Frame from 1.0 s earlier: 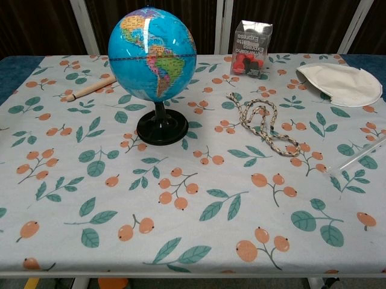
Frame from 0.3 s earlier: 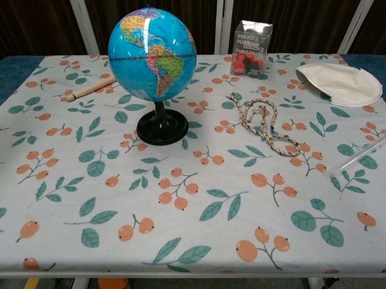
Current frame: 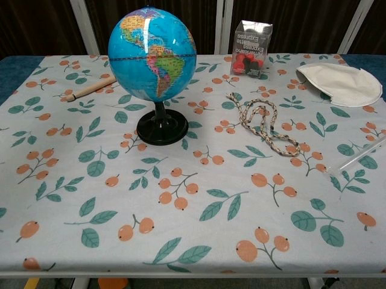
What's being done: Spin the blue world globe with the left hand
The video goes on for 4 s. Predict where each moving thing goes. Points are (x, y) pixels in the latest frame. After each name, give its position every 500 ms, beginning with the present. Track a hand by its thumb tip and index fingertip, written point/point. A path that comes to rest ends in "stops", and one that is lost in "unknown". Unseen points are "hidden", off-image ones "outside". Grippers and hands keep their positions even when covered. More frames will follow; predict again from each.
left robot hand: outside (87, 89)/(110, 0) (125, 106)/(175, 30) (113, 105)/(159, 31) (89, 103)/(131, 31) (42, 90)/(78, 17) (91, 91)/(124, 5) (110, 99)/(155, 25) (92, 98)/(134, 25)

